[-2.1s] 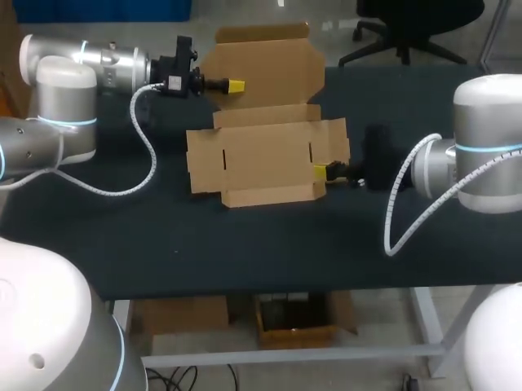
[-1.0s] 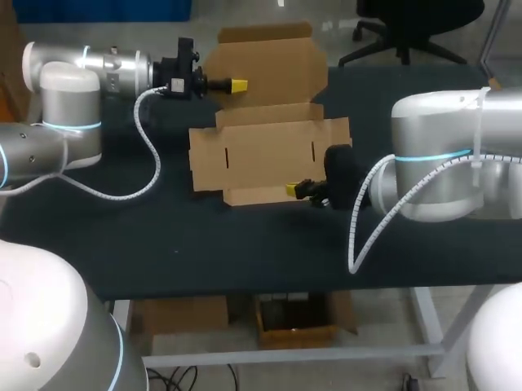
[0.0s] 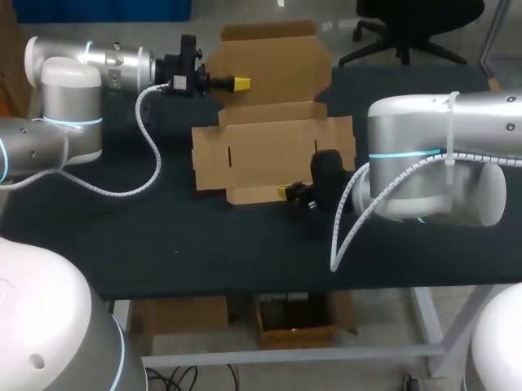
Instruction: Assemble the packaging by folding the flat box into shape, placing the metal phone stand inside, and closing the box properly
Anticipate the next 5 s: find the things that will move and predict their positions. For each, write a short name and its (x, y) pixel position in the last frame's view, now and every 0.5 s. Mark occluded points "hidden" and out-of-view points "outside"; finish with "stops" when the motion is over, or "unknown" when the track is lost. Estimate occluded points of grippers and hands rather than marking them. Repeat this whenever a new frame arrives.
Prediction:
brown cardboard box: (272, 118) (273, 118) (273, 117) (273, 117) (273, 118) (274, 119) (274, 120) (274, 123) (275, 126) (276, 130) (277, 133)
robot's left gripper: (243, 81) (244, 80) (244, 80) (244, 80) (245, 81) (245, 83) (244, 85) (244, 91) (246, 102) (247, 109) (249, 115)

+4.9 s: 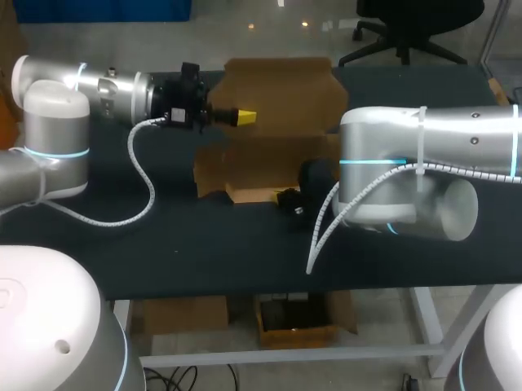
robot's left gripper: (249, 114) (249, 119) (250, 128) stops
robot's right gripper: (280, 196) (280, 196) (280, 196) (280, 196) (280, 196) (280, 196) (280, 196) (291, 199) (311, 198) (340, 191) (371, 187)

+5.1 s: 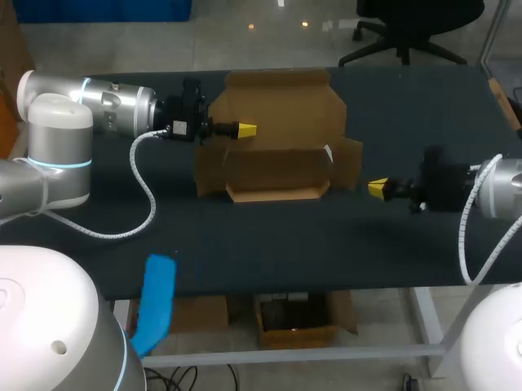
brown cardboard box: (278, 138) (278, 130) (278, 118) (277, 117) (277, 116) (277, 112) (278, 117) (277, 120) stops
blue and white hockey stick: (149, 327) (191, 275) (184, 254) (181, 292) (180, 342) hidden hidden hidden hidden hidden hidden
robot's left gripper: (249, 127) (249, 127) (249, 129) (249, 129) (249, 129) (248, 123) (250, 106) (245, 95) (243, 98) (244, 96) (249, 96)
robot's right gripper: (376, 187) (395, 184) (399, 181) (394, 175) (391, 175) (396, 183) (402, 190) (403, 190) (402, 190) (398, 197) (396, 202)

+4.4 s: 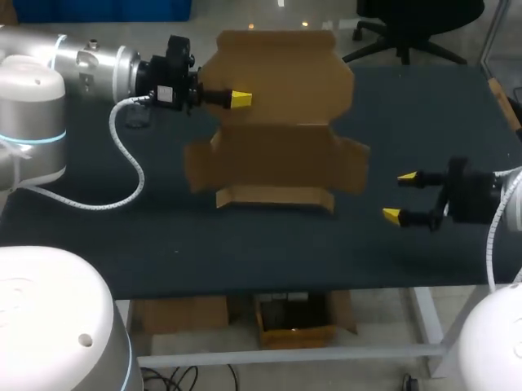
robot's right gripper: (398, 195) (396, 201) (395, 203) (393, 204) (391, 206) (388, 207) (382, 208) (378, 209) (365, 209) (353, 211) (340, 212)

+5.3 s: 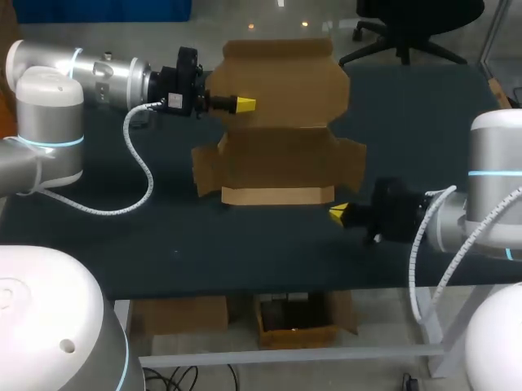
robot's left gripper: (248, 102) (248, 102) (248, 102) (248, 102) (248, 102) (248, 102) (248, 102) (248, 102) (248, 104) (249, 112) (250, 116)
robot's right gripper: (338, 212) (325, 211) (305, 210) (291, 204) (282, 201) (281, 200) stops

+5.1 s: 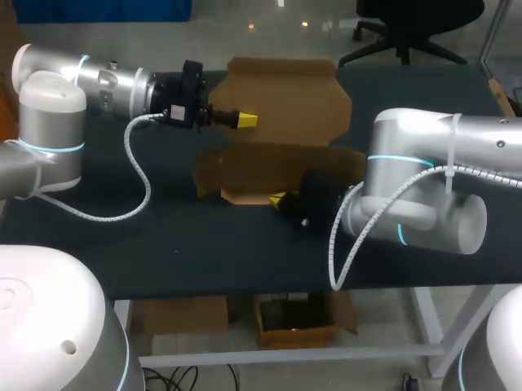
brown cardboard box: (280, 134) (281, 138) (281, 143) stops
robot's left gripper: (250, 117) (252, 126) (250, 135) (251, 136) stops
robot's right gripper: (278, 200) (278, 200) (278, 200) (277, 200) (277, 200) (277, 201) (277, 201) (276, 202) (281, 211) (297, 227) (332, 240)

